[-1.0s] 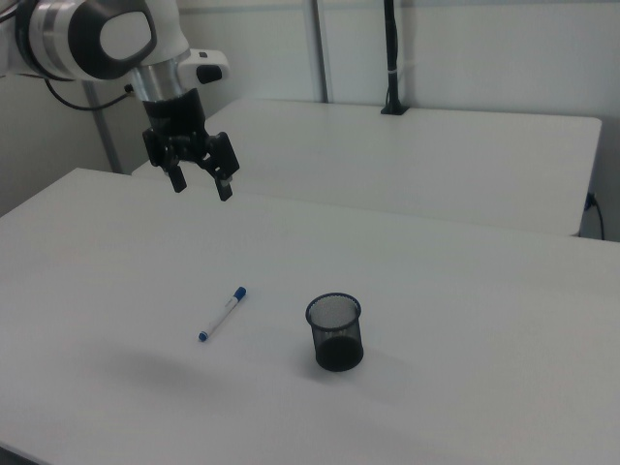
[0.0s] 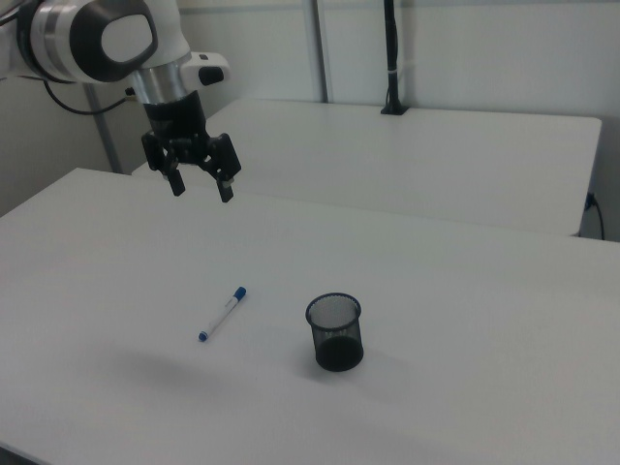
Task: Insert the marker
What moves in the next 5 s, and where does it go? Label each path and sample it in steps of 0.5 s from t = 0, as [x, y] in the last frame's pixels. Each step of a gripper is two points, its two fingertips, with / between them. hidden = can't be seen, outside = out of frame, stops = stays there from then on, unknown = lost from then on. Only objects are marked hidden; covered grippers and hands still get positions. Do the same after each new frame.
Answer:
white marker with blue cap: [223, 314] [223, 314] [223, 314] [223, 314] [221, 313] [219, 312] [218, 309] [223, 297] [245, 269] [270, 240] [298, 247]
gripper: [228, 199]/[184, 194] [238, 219]/[193, 218] [242, 259]/[203, 255] [244, 281]/[206, 276] [245, 294]/[213, 288] [238, 296]/[226, 293] [236, 295]/[230, 294] [242, 280]/[236, 279] [256, 239]/[249, 238] [288, 215]/[282, 214] [332, 219]/[325, 218]

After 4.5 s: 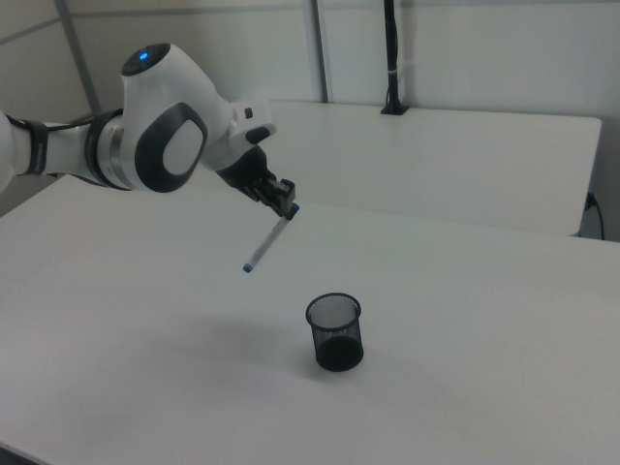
white marker with blue cap: [271, 238] [300, 247] [329, 257] [344, 269] [342, 285] [340, 300] [339, 311] [337, 321] stops
gripper: [291, 215]/[285, 213] [335, 219]/[328, 217] [359, 220]/[352, 219] [359, 240]/[352, 238] [355, 259]/[348, 257] [352, 272]/[345, 270] [358, 271]/[339, 267] [365, 261]/[329, 252] [352, 233]/[312, 224] [309, 206]/[270, 194] [236, 194]/[198, 180]

